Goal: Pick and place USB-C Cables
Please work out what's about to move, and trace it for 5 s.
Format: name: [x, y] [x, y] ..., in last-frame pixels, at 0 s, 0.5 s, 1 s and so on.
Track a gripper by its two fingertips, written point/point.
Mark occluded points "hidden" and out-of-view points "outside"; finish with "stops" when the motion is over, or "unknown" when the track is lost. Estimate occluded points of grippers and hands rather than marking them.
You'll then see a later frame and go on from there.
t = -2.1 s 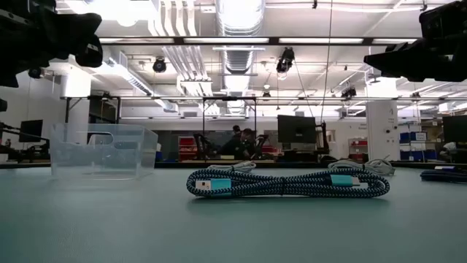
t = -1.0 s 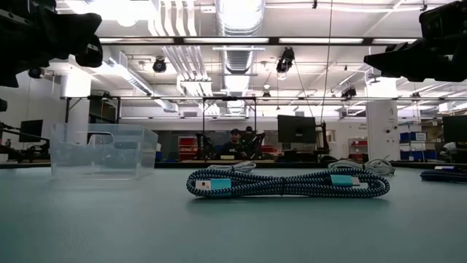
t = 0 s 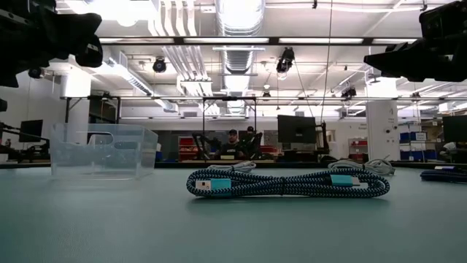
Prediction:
robot's left gripper: [100, 25]/[100, 25] [100, 24]/[100, 24] [100, 23]/[100, 23] [99, 13]/[99, 13] outside outside outside outside stops
robot's right gripper: [367, 72]/[366, 72] [365, 72]/[365, 72] [364, 69]/[364, 70] [363, 61]/[363, 62] [366, 15]/[365, 16] [345, 25]/[344, 26] [346, 86]/[346, 86] [364, 117]/[365, 117] [355, 136]/[356, 136] [346, 146]/[353, 146] [354, 166]/[358, 164]

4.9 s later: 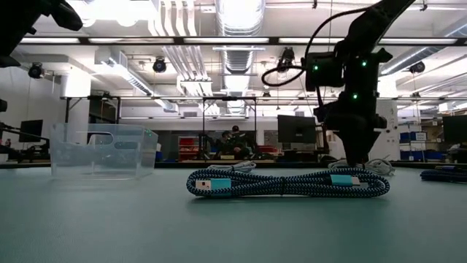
white coiled USB cable: [361, 169] [363, 168] [337, 146] [281, 103] [244, 67] [236, 55] [239, 45] [240, 39] [241, 43] [240, 50] [240, 54]
robot's left gripper: outside outside outside outside [128, 8]/[128, 8] [147, 13]/[147, 13] [184, 7]/[184, 7] [217, 15]/[217, 15] [225, 25]/[222, 12] [239, 35]/[238, 20] [240, 31]/[240, 23]
robot's right gripper: [352, 163]/[357, 161] [357, 170]/[358, 169] [336, 147]/[336, 147] [267, 88]/[268, 89] [239, 61]/[239, 62] [232, 51]/[232, 52] [241, 29]/[240, 30] [242, 31]/[242, 32] [241, 37]/[241, 37] [239, 47]/[239, 47] [239, 50]/[239, 51]

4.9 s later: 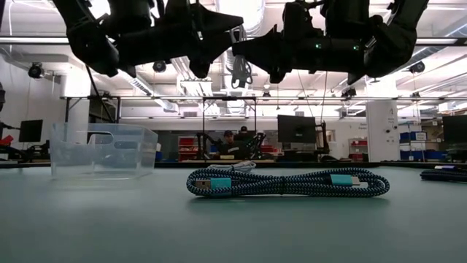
white coiled USB cable: [240, 54] [240, 54] [231, 66] [201, 82] [144, 90] [112, 92] [113, 97] [113, 105] [110, 119] [108, 132] [107, 141]
robot's left gripper: [240, 31]/[239, 21] [240, 28]/[240, 26] [240, 38]/[240, 37] [214, 63]/[214, 63] [168, 81]/[168, 80] [127, 98]/[128, 98] [130, 108]/[131, 109] [139, 113]/[141, 113] [137, 129]/[139, 129] [135, 142]/[137, 142] [131, 150]/[132, 150]
robot's right gripper: [239, 50]/[239, 50] [239, 49]/[239, 51] [239, 46]/[240, 54] [254, 45]/[254, 53] [278, 55]/[278, 60] [286, 60]/[285, 64] [292, 67]/[291, 70] [312, 62]/[310, 63] [317, 56]/[315, 57] stops

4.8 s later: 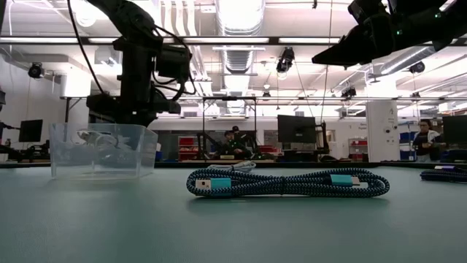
white coiled USB cable: [107, 140] [107, 141] [107, 142] [104, 145] [101, 155] [101, 159] [102, 159] [106, 162] stops
robot's left gripper: [132, 148]/[133, 148] [133, 150]/[135, 150] [133, 150]/[135, 150] [131, 152]/[132, 152] [128, 159]/[129, 160] [127, 162]/[129, 162] [126, 162]/[130, 162] [132, 154]/[139, 153] [146, 111]/[152, 109] [188, 43]/[190, 37] [197, 29]/[199, 24]

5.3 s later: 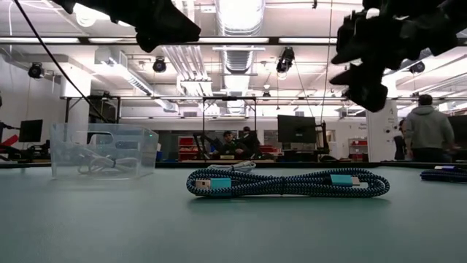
dark purple braided USB cable: [452, 175] [452, 175] [452, 175] [452, 175] [452, 175] [452, 175] [452, 175] [450, 174] [444, 167] [433, 157] [384, 131]
robot's right gripper: [335, 62]/[333, 76] [384, 94]/[387, 104] [457, 116]/[464, 119] outside outside outside outside outside outside [435, 160]/[435, 160] [367, 125]/[367, 125]

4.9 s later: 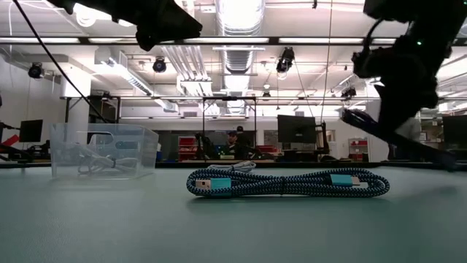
dark purple braided USB cable: [398, 139] [328, 100] [283, 72] [262, 54] [254, 46] [250, 42] [250, 42] [250, 44] [250, 45] [248, 48] [247, 51]
robot's left gripper: [197, 32]/[198, 27] [200, 27]/[202, 21] [220, 19]/[221, 11] [238, 23]/[238, 15] [247, 14]/[247, 5] [250, 17]/[250, 8] [249, 22]/[250, 15] [253, 27]/[254, 19] [256, 30]/[256, 22] [256, 26]/[256, 24] [255, 25]/[255, 24]
robot's right gripper: [381, 133]/[381, 133] [314, 93]/[314, 93] [275, 64]/[275, 65] [257, 47]/[257, 47] [252, 34]/[252, 35] [252, 34]/[252, 34] [252, 34]/[252, 34] [252, 33]/[252, 34] [252, 35]/[252, 35] [252, 36]/[252, 38] [256, 27]/[256, 37]

